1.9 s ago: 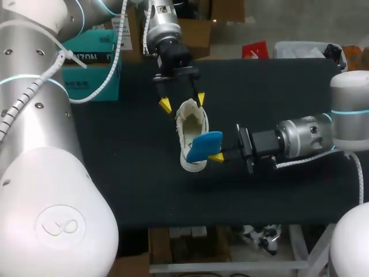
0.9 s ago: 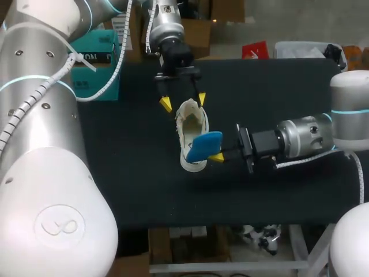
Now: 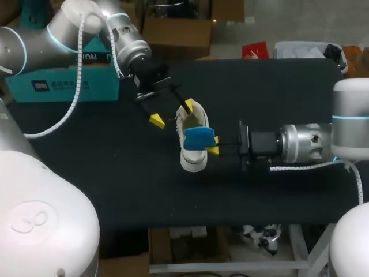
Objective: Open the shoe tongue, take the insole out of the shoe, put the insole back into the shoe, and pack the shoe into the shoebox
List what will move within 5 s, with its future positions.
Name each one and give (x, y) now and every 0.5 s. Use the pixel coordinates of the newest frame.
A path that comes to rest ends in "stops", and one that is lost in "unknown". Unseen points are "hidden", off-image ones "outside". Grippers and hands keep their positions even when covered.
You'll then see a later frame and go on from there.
blue and white insole: (199, 139) (197, 136) (190, 140) (191, 138) (188, 134) (187, 133) (189, 133) (191, 132) (191, 134) (186, 133) (186, 133)
robot's left gripper: (176, 114) (175, 121) (182, 130) (178, 136) (177, 134) (180, 130) (183, 129) (186, 130) (188, 130) (183, 129) (183, 129)
robot's right gripper: (210, 148) (209, 145) (203, 148) (204, 145) (200, 140) (200, 140) (199, 139) (201, 144) (200, 140) (198, 141) (195, 150)

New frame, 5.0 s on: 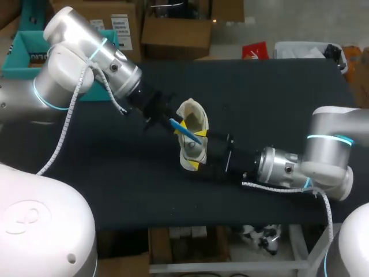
blue and white insole: (186, 133) (186, 133) (186, 133) (185, 134) (184, 135) (185, 136) (188, 137) stops
robot's right gripper: (195, 150) (195, 145) (195, 143) (196, 143) (196, 144) (196, 143) (200, 142) (203, 141) (203, 141) (201, 142) (197, 144)

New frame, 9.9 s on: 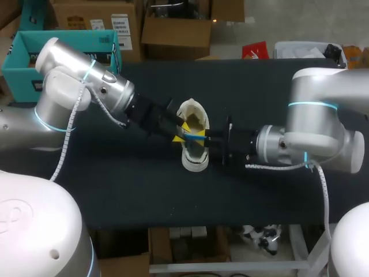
robot's left gripper: (184, 132) (187, 134) (187, 134) (187, 135) (186, 131) (168, 119) (157, 118) (144, 117) (148, 105) (155, 105) (157, 108)
robot's right gripper: (200, 139) (199, 140) (198, 143) (198, 142) (199, 144) (199, 151) (200, 150) (194, 145) (193, 149) (192, 152) (196, 145)

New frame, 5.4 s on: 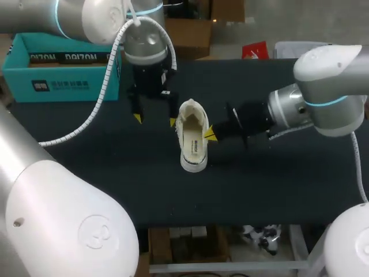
black and white canvas shoe: (193, 136) (193, 136) (193, 136) (193, 136) (193, 136) (193, 136) (191, 134) (184, 125) (164, 90) (123, 48) (83, 29)
blue and white insole: (193, 138) (193, 138) (193, 138) (193, 138) (193, 138) (194, 138) (192, 137) (183, 128) (160, 93) (118, 51) (79, 32)
robot's left gripper: (156, 118) (157, 123) (169, 125) (170, 130) (174, 127) (181, 127) (184, 124) (175, 115) (159, 75) (112, 24) (72, 10)
robot's right gripper: (209, 137) (217, 128) (228, 130) (237, 122) (244, 124) (250, 129) (256, 133) (270, 134) stops

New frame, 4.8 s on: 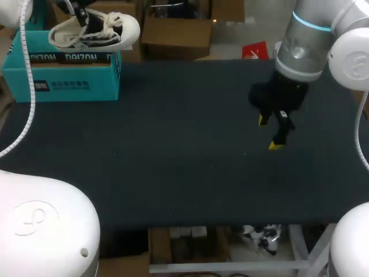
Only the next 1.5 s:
black and white canvas shoe: (95, 32) (71, 33) (62, 47) (62, 59)
blue and white insole: (90, 36) (67, 37) (57, 51) (58, 63)
robot's left gripper: (85, 14) (58, 13) (52, 32) (56, 46)

